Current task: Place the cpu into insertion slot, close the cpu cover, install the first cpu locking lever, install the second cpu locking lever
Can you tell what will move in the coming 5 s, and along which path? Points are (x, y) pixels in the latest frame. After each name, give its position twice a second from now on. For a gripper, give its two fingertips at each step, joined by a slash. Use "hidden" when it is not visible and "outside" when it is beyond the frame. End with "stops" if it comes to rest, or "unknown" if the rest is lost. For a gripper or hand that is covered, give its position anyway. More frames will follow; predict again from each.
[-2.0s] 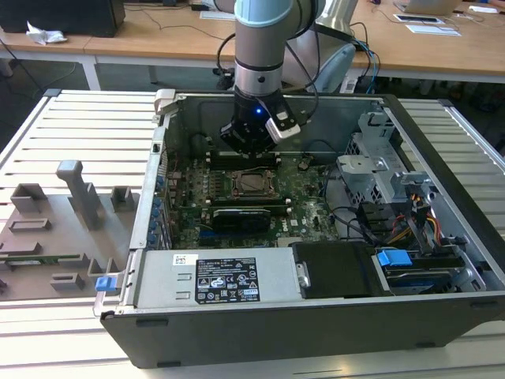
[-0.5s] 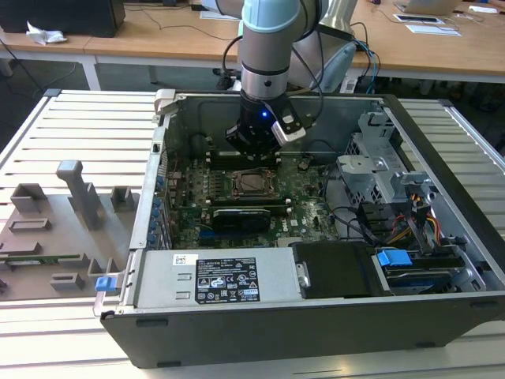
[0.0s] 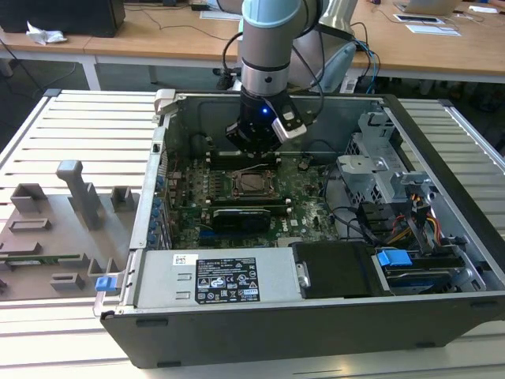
gripper: (257, 165)/(257, 165) (258, 161)/(257, 161) (263, 161)/(263, 161) (265, 157)/(265, 157) (266, 154)/(265, 154) (268, 154)/(268, 154) (268, 154)/(268, 154) (267, 151)/(267, 151) (256, 154)/(256, 154) (248, 160)/(248, 160) (248, 162)/(248, 162)

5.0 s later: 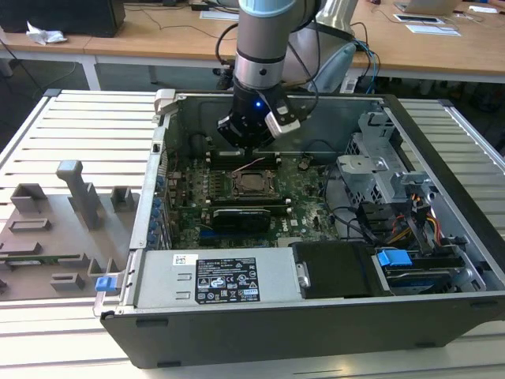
gripper: (248, 162)/(248, 162) (249, 162)/(249, 162) (255, 164)/(254, 164) (259, 166)/(259, 166) (259, 168)/(259, 168) (259, 169)/(259, 169) (259, 170)/(259, 170) (259, 169)/(259, 169) (260, 166)/(259, 166) (260, 173)/(259, 173) (260, 180)/(260, 180)

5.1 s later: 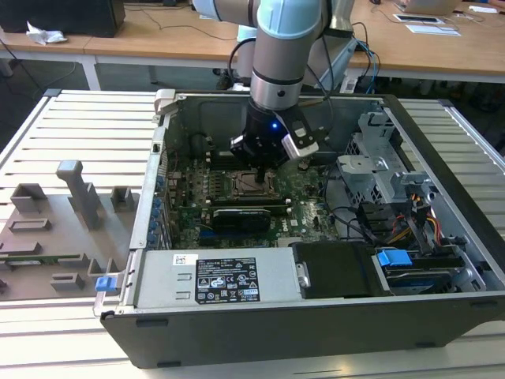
gripper: (260, 181)/(260, 181) (261, 180)/(260, 180) (261, 173)/(261, 173) (262, 170)/(262, 170) (262, 166)/(262, 166) (262, 164)/(262, 164) (262, 164)/(262, 164) (263, 164)/(263, 164) (275, 164)/(275, 164) (276, 167)/(276, 167) (276, 170)/(276, 170)

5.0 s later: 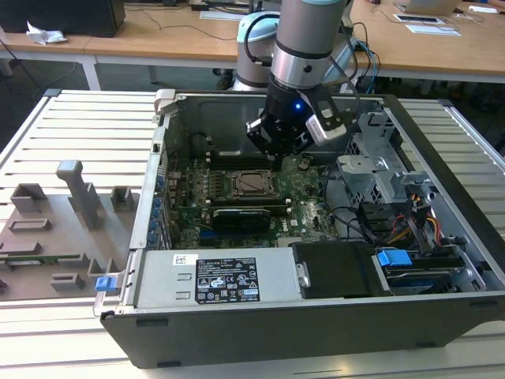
gripper: (276, 170)/(276, 170) (276, 173)/(275, 173) (275, 175)/(275, 175) (275, 176)/(275, 176) (275, 181)/(274, 181) (274, 183)/(274, 183) (274, 188)/(274, 188) (275, 193)/(274, 193) (274, 195)/(274, 195) (269, 194)/(268, 194) (259, 194)/(259, 194)

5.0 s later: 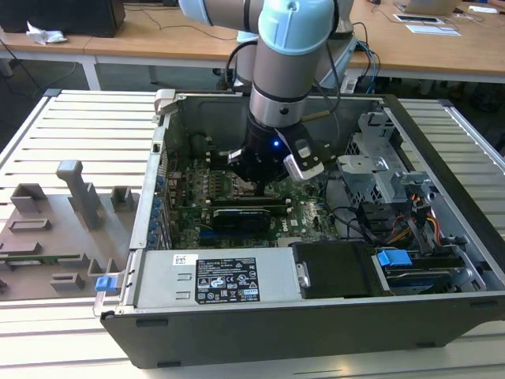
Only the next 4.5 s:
gripper: (259, 194)/(259, 194) (251, 198)/(251, 198) (243, 197)/(242, 197) (238, 197)/(237, 197) (232, 196)/(232, 196) (228, 195)/(228, 195) (229, 188)/(228, 188) (235, 185)/(235, 185) (243, 186)/(243, 186) (254, 186)/(254, 186)

